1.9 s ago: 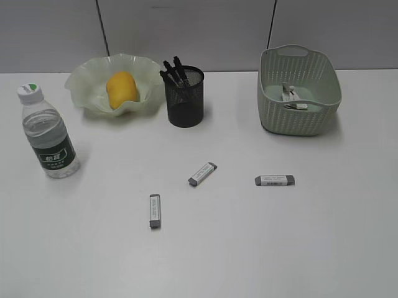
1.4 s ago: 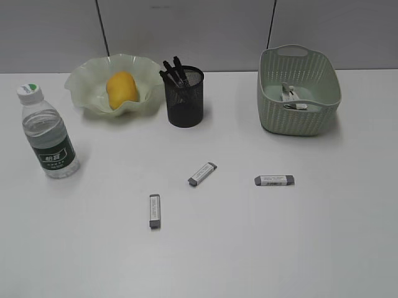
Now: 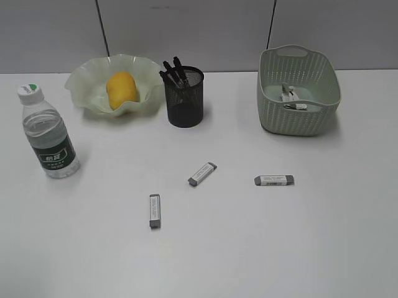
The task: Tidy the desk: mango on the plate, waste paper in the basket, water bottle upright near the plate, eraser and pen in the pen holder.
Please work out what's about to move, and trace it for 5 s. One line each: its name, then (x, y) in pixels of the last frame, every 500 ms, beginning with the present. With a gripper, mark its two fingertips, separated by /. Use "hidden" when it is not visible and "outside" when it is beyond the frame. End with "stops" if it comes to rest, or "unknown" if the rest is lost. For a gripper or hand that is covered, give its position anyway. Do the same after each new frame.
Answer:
grey and white eraser: (155, 211) (155, 211) (155, 211) (155, 211) (155, 211) (155, 211) (155, 211) (154, 212) (144, 215) (149, 180) (164, 93)
robot's left gripper: outside outside (66, 153)/(84, 189) (93, 160)/(119, 175) (126, 186)/(157, 183) (135, 202)/(165, 198) (144, 202)/(171, 199) (136, 203)/(162, 202) (138, 205)/(156, 204) (147, 182)/(156, 182) (164, 72)/(173, 71)

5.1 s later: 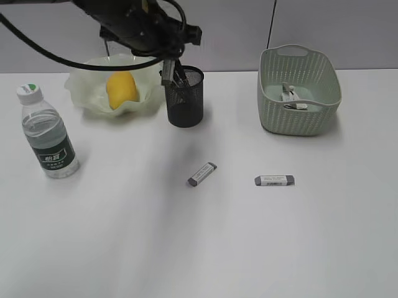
grey and white eraser: (168, 71) (179, 26) (191, 47) (192, 73) (191, 88) (188, 104) (187, 109) stops
robot's left gripper: (167, 54)/(176, 54) (177, 3)/(185, 3) (191, 33)/(198, 34) (194, 45)/(200, 48) (194, 58)/(201, 61) (185, 64)/(200, 71) (174, 8)/(197, 17) outside outside outside outside
robot's right gripper: outside outside outside outside outside outside outside outside outside (371, 83)/(392, 65) (303, 144)/(300, 122)

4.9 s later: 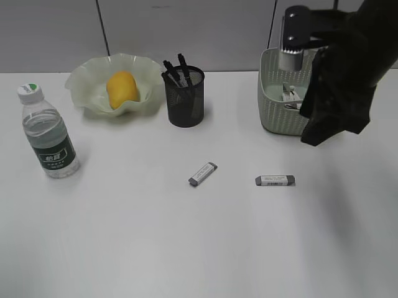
grey and white eraser: (274, 180) (274, 180) (274, 180) (274, 180) (263, 158) (245, 123) (227, 88) (213, 63) (203, 50) (200, 62) (197, 74)
robot's right gripper: (310, 138)/(308, 114) (282, 161)/(280, 143) (274, 173)/(273, 157) (277, 179)/(275, 163) (269, 186)/(267, 169) (267, 183)/(267, 176) (229, 116)/(233, 110) (206, 41)/(214, 38) (196, 33)/(203, 31) (181, 51)/(188, 48) (181, 60)/(188, 57)

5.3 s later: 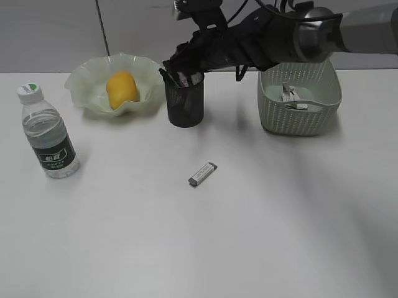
grey and white eraser: (195, 81) (190, 107) (190, 108) (190, 108) (190, 108) (190, 108) (190, 108) hidden hidden hidden hidden
grey and white eraser: (202, 174) (202, 174) (202, 174) (202, 174) (202, 174) (202, 174) (202, 174) (202, 174) (202, 174) (201, 174) (196, 167)
robot's left gripper: outside outside outside outside outside (87, 114)/(110, 134) (175, 117)/(196, 128) (194, 147)/(213, 158) (195, 162)/(213, 172) (201, 163)/(211, 168) (201, 156)/(207, 159)
robot's right gripper: (174, 62)/(187, 58) (159, 30)/(172, 22) (287, 83)/(298, 69) outside outside stops

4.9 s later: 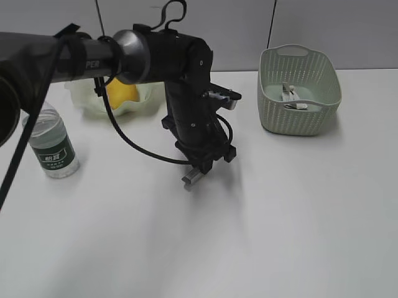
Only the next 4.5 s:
grey and white eraser: (197, 173) (191, 138) (186, 103) (182, 77) (184, 88) (185, 99) (186, 105) stops
robot's left gripper: (200, 164)/(206, 167) (211, 16)/(219, 19) (185, 26)/(192, 28) (186, 64)/(192, 66) (177, 54)/(199, 61) outside/(121, 4) outside outside stops

